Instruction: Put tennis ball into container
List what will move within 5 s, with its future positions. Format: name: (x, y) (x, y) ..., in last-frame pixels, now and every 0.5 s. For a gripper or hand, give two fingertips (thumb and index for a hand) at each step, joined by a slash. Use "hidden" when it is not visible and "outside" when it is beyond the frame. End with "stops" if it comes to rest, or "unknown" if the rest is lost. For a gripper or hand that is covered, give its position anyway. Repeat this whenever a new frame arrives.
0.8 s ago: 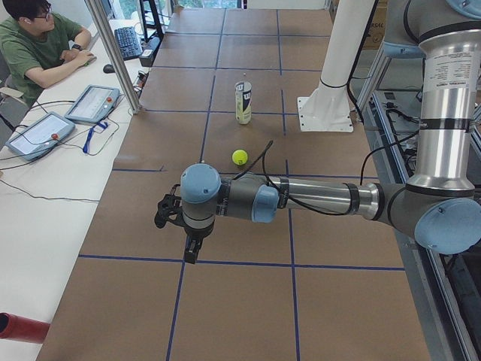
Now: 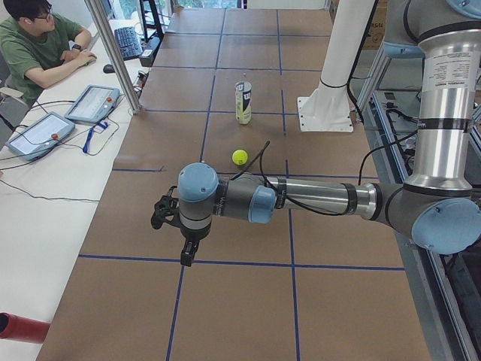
yellow tennis ball: (240, 157) (240, 157) (240, 157) (240, 157) (240, 157) (240, 157) (240, 157) (240, 157) (240, 155) (234, 129) (233, 109)
black robot gripper: (186, 265)/(188, 256) (178, 246)/(181, 237) (189, 219)/(192, 211) (212, 186)/(214, 178) (228, 166)/(229, 158) (234, 164)/(235, 156) (240, 163)/(240, 154) (242, 165)/(239, 154) (242, 161)/(238, 151) (237, 136)/(233, 126) (236, 115)/(231, 105)
hand on the left: (64, 55)/(60, 60) (64, 55)/(60, 60) (64, 55)/(60, 60) (64, 55)/(60, 60) (64, 55)/(60, 60) (64, 55)/(60, 60) (64, 55)/(60, 60) (64, 55)/(60, 60) (64, 55)/(60, 60) (43, 38)/(38, 43) (36, 28)/(29, 32)

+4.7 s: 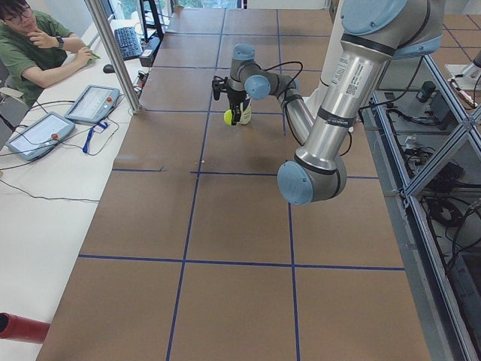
yellow tennis ball: (232, 117) (234, 102) (237, 87) (240, 82) (243, 88) stops
black robot gripper: (234, 124)/(230, 114) (237, 108)/(233, 98) (240, 93)/(235, 83) (243, 85)/(238, 77) (245, 86)/(241, 79) (231, 98)/(230, 92) (216, 120)/(218, 115) (219, 182)/(220, 175) (221, 243)/(222, 235) (224, 281)/(225, 273) (227, 282)/(228, 274)
hand on the left: (34, 29)/(27, 35) (38, 27)/(30, 29) (42, 24)/(32, 24) (45, 21)/(34, 20) (46, 19)/(35, 18) (51, 19)/(44, 14) (56, 20)/(53, 10) outside outside outside outside

